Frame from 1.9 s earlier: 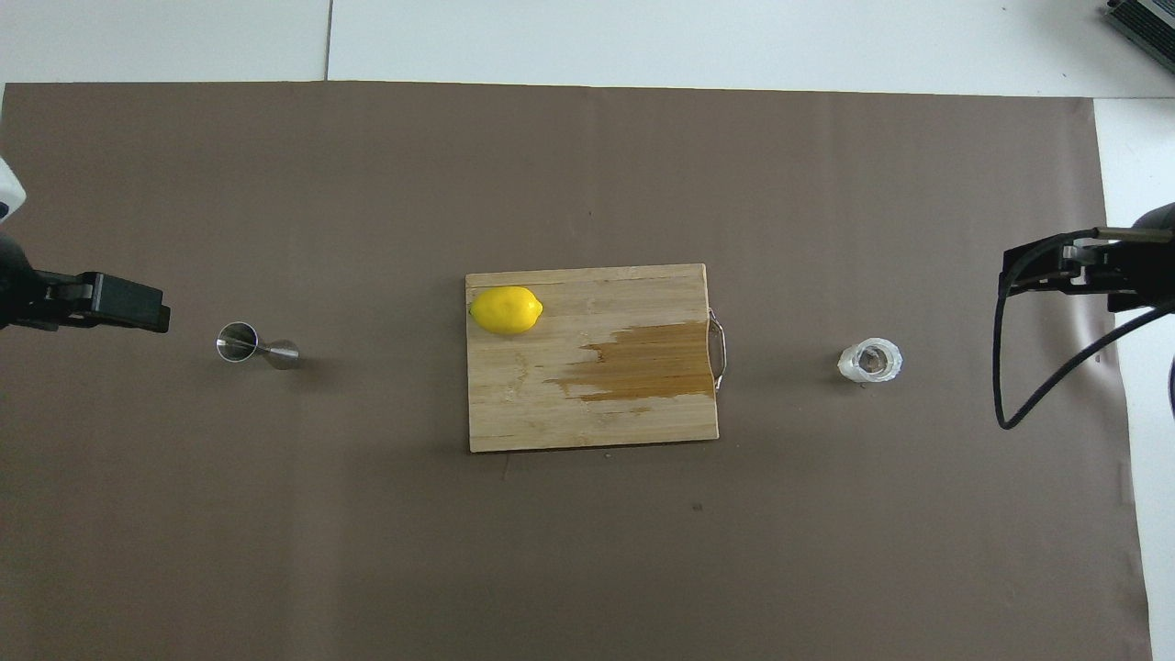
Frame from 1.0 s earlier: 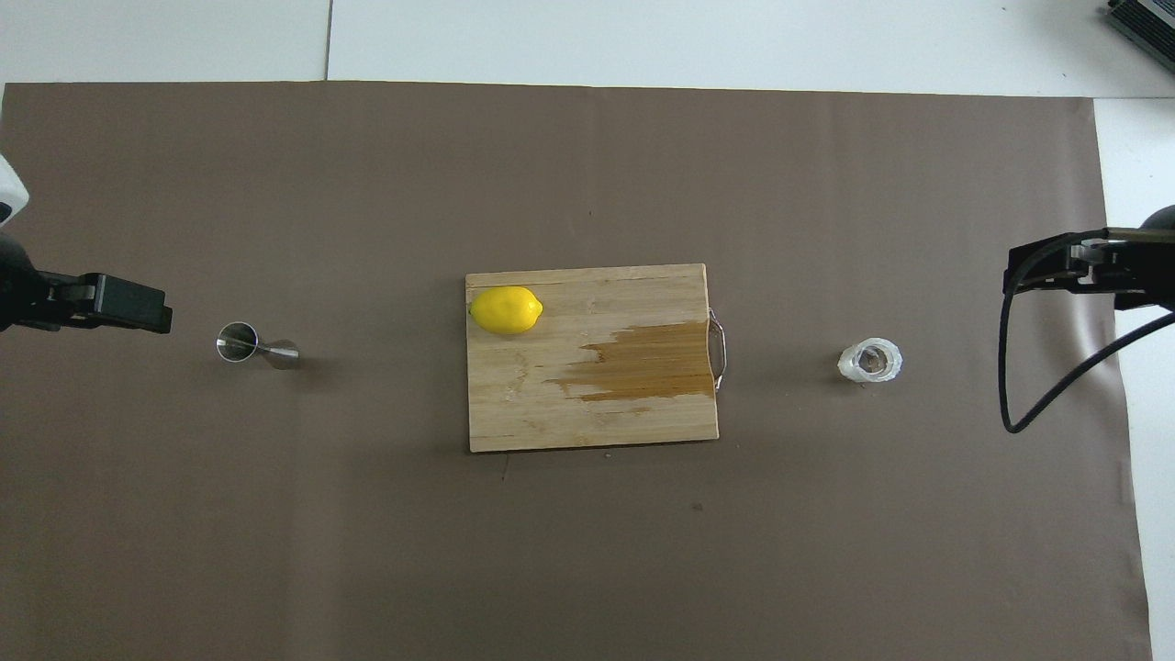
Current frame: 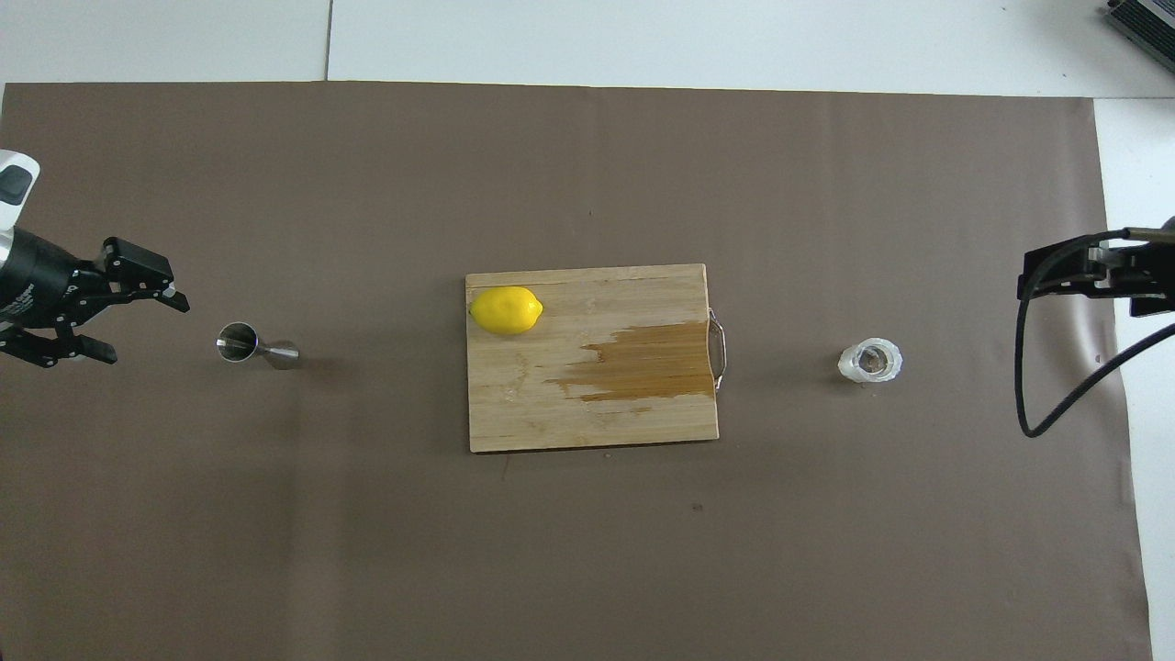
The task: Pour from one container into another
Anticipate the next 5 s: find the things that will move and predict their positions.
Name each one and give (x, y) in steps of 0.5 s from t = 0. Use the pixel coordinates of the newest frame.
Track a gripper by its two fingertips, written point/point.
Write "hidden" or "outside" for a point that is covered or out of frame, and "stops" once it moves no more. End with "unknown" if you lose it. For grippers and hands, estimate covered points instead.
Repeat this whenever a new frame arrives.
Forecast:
steel jigger: (255, 345) (255, 345) (255, 345) (255, 345) (255, 345) (255, 345) (255, 345) (257, 347) (262, 342) (294, 308) (406, 288)
robot's left gripper: (188, 292)/(154, 362) (205, 297)/(213, 369) (217, 318)/(241, 383) (222, 325)/(248, 388) (224, 321)/(252, 382) (234, 317)/(262, 376) (236, 321)/(259, 368) (242, 328)/(258, 360) (245, 324)/(261, 357) (283, 285)/(295, 322) (402, 264)/(417, 300)

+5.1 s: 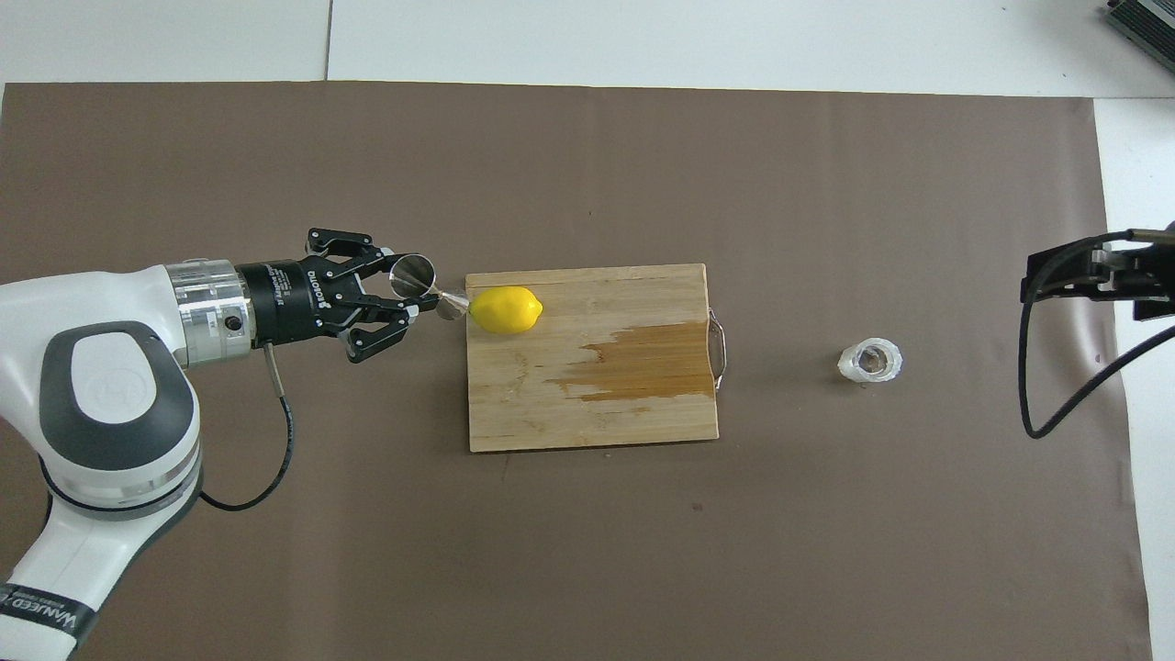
steel jigger: (422, 285) (529, 289) (619, 330) (649, 341) (657, 349) stops
robot's left gripper: (413, 260)/(428, 295) (520, 263)/(546, 293) (606, 311)/(635, 338) (640, 324)/(667, 350) (637, 323)/(679, 363) (623, 280)/(682, 334) (560, 207)/(607, 275) (483, 192)/(484, 275) (397, 146)/(380, 228) (318, 141)/(267, 206) (290, 208)/(206, 226)
robot's right gripper: (1136, 306)/(1029, 290) (1138, 306)/(1032, 290) (1138, 306)/(1032, 290) (1130, 303)/(1023, 293) (1128, 293)/(1022, 297) (1088, 276)/(1000, 317) (1032, 284)/(986, 360) (936, 282)/(930, 361) (910, 290)/(915, 360) (880, 322)/(888, 387) (875, 331)/(883, 395)

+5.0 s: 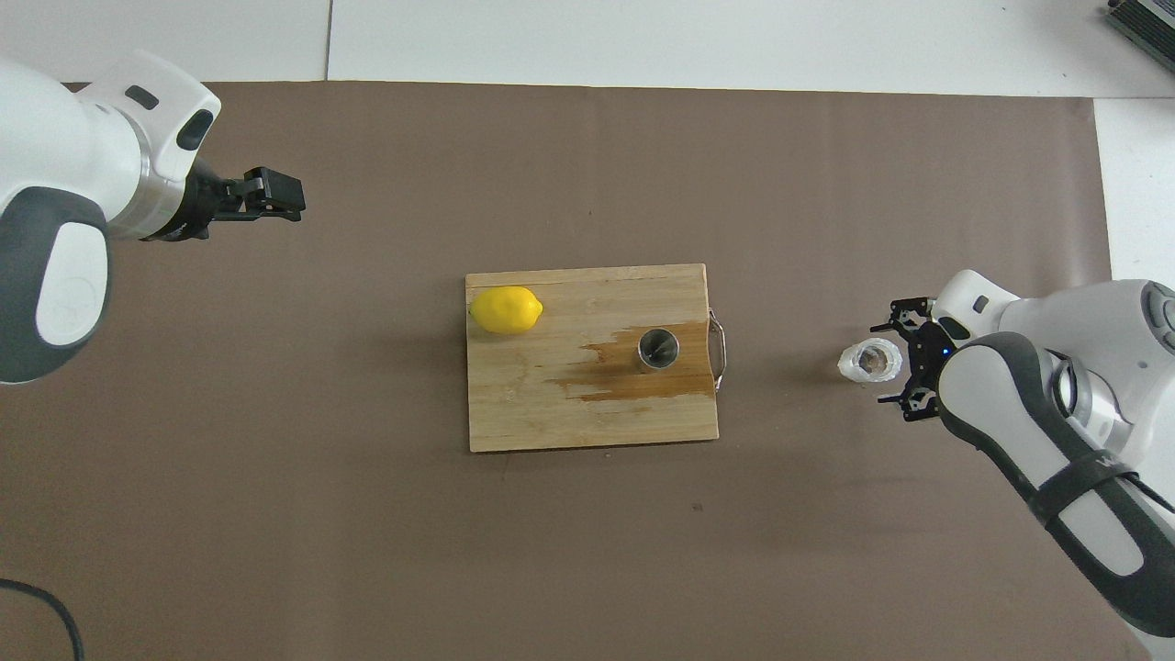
small clear glass: (870, 360) (870, 360) (867, 362) (868, 345) (802, 325) (755, 318) (722, 314) (702, 318) (694, 321) hidden hidden
robot's left gripper: (290, 208)/(206, 226) (243, 272)/(143, 271) (227, 294)/(126, 302) (199, 296)/(95, 307) (186, 296)/(82, 308) (188, 299)/(83, 309) (179, 303)/(75, 313) stops
robot's right gripper: (875, 331)/(883, 395) (854, 335)/(862, 397) (852, 340)/(857, 387) (854, 327)/(857, 362) (796, 308)/(795, 345) (748, 301)/(745, 339) (721, 295)/(718, 333) (706, 296)/(706, 336) stops

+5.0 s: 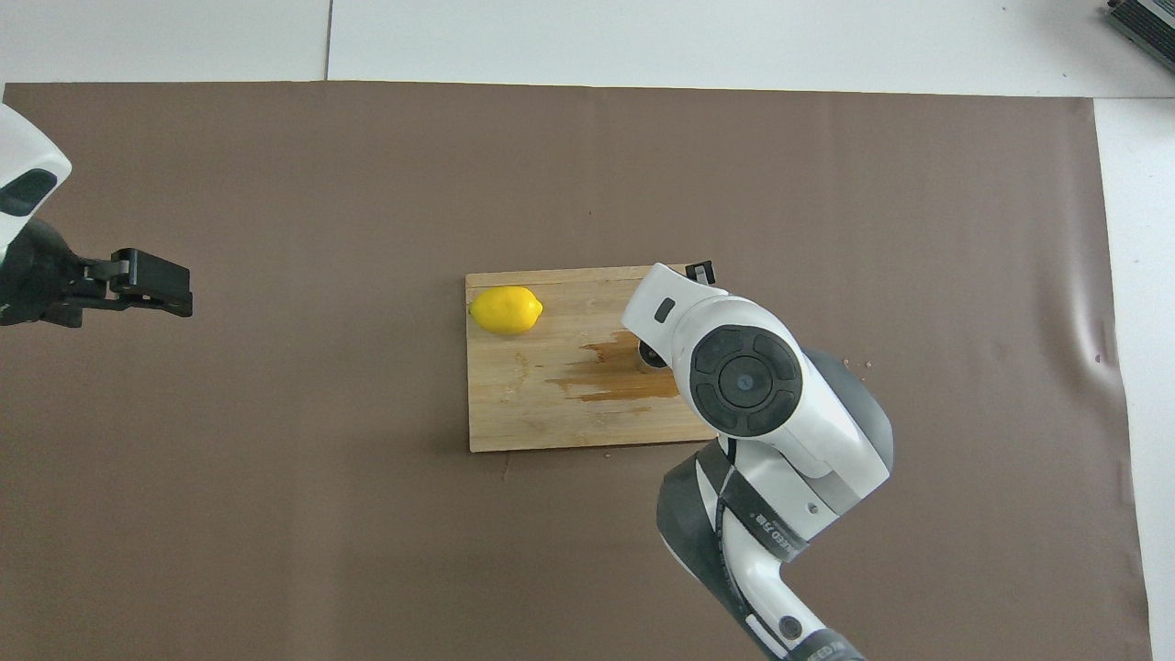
small clear glass: hidden hidden (714, 307) (715, 313) (721, 317) (718, 323) (722, 325) (722, 326) (723, 329) hidden (756, 325)
robot's right gripper: (701, 298)/(709, 336) (704, 291)/(715, 329) (702, 288)/(715, 324) (698, 295)/(713, 331) (705, 299)/(721, 335) (703, 301)/(719, 337) (706, 303)/(721, 340) (708, 302)/(722, 339) (708, 309)/(718, 347) (706, 306)/(711, 346) (737, 302)/(741, 342)

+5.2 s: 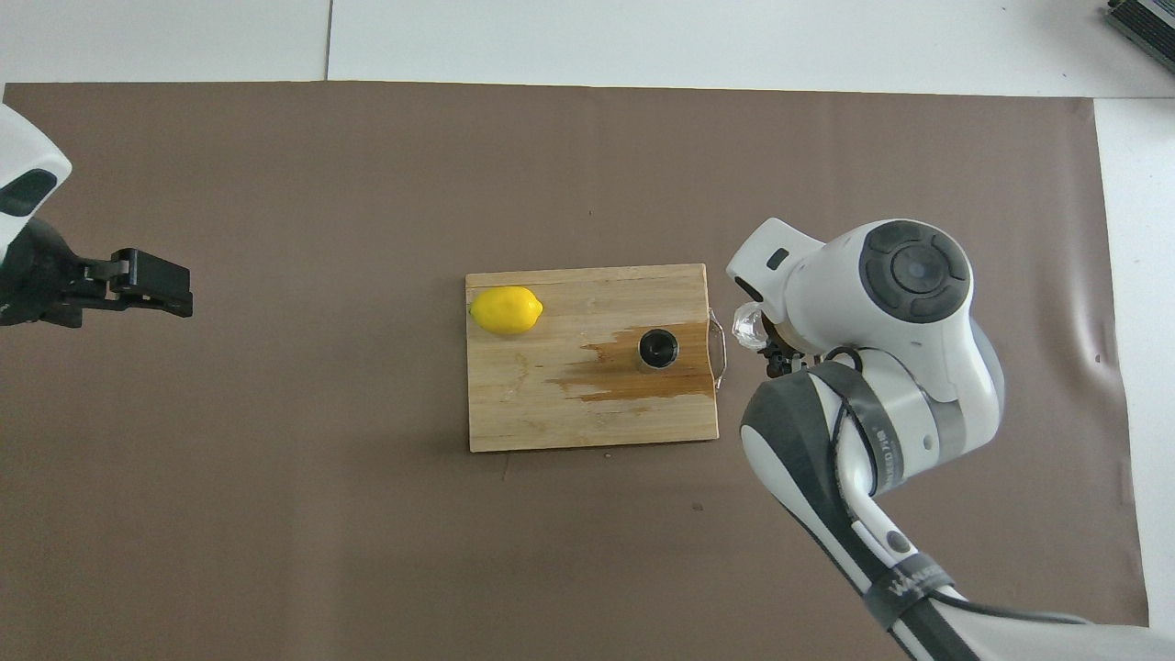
small clear glass: (756, 325) (819, 342) (867, 356) (868, 367) stops
robot's right gripper: (759, 306)/(763, 345) (811, 326)/(816, 363) (855, 340)/(863, 375) (857, 350)/(864, 384) (858, 351)/(865, 385) (860, 336)/(871, 398) (887, 313)/(893, 383) (912, 256)/(889, 334) (893, 208)/(847, 284) (894, 204)/(820, 257) (963, 219)/(872, 232)

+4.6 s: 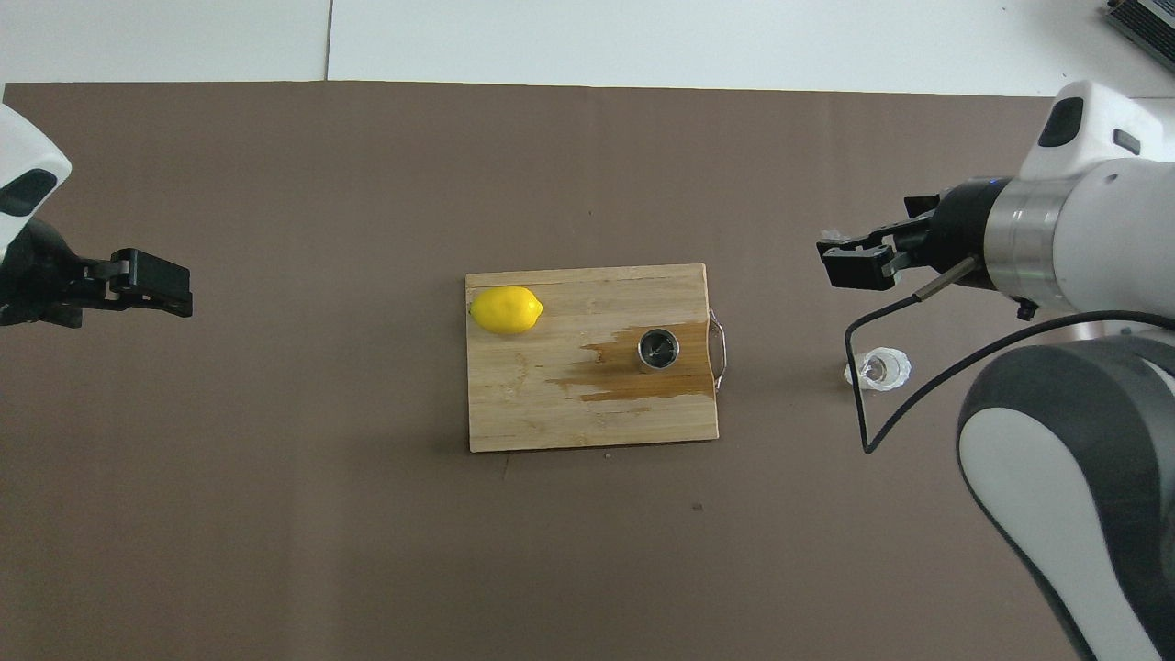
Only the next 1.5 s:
robot's right gripper: (909, 208)/(827, 246) (996, 226)/(900, 235) (1072, 250)/(975, 239) (1066, 270)/(971, 258)

